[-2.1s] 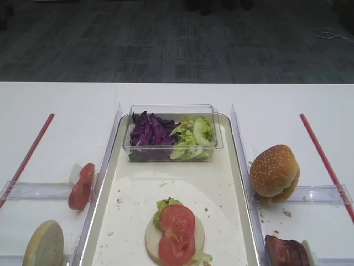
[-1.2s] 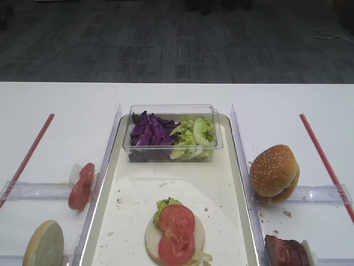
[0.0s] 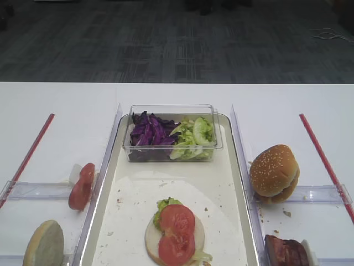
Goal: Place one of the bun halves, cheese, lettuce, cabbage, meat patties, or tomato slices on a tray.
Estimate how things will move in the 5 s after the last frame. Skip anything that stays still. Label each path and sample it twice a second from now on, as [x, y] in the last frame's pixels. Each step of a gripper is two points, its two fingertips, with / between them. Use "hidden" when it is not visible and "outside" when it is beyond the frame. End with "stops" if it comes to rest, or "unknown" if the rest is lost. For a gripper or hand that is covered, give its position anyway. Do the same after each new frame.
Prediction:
robot's left gripper: outside outside outside outside outside outside outside outside/[6, 101] [9, 74]/[37, 74] [31, 79]/[56, 80] [47, 87]/[69, 87]

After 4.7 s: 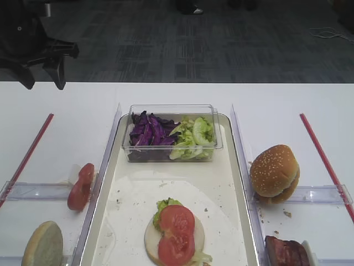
purple cabbage strip: [156, 130] [156, 130] [156, 130] [156, 130] [156, 130] [156, 130] [156, 130] [156, 130] [155, 130] [152, 131] [159, 116]
robot's left gripper: [38, 85]/[62, 86] [54, 85]/[76, 84] [60, 90]/[80, 89] [78, 91]/[97, 90] [113, 99]/[131, 99] [135, 103]/[153, 105] [149, 107]/[167, 109] [151, 121]/[168, 125] [153, 131]/[165, 134] [157, 133]/[160, 134] [166, 109]/[166, 109]

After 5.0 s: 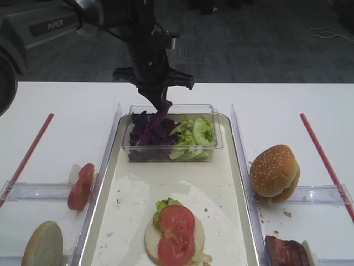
purple cabbage strip: [159, 116] [145, 114] [133, 127] [126, 162] [133, 191] [157, 215] [174, 225] [173, 235] [169, 231] stops
robot's left gripper: [166, 109]/[166, 109] [162, 98]/[162, 98] [128, 116]/[129, 116] [114, 152]/[114, 152] [140, 180]/[140, 180] [163, 214]/[163, 214] [176, 228]/[176, 228] [179, 236]/[179, 236] [175, 235]/[175, 235] [171, 224]/[178, 245] [173, 203]/[189, 223]

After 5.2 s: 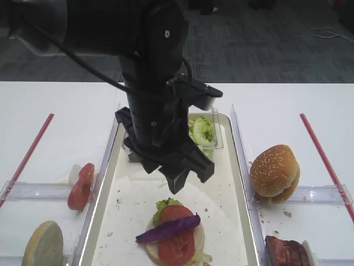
robot's left gripper: [160, 178]/[180, 194] [147, 150]/[168, 160] [128, 138]/[149, 145] [85, 119]/[106, 123] [25, 101]/[48, 102] outside/[21, 99] outside/[19, 112] outside outside outside outside

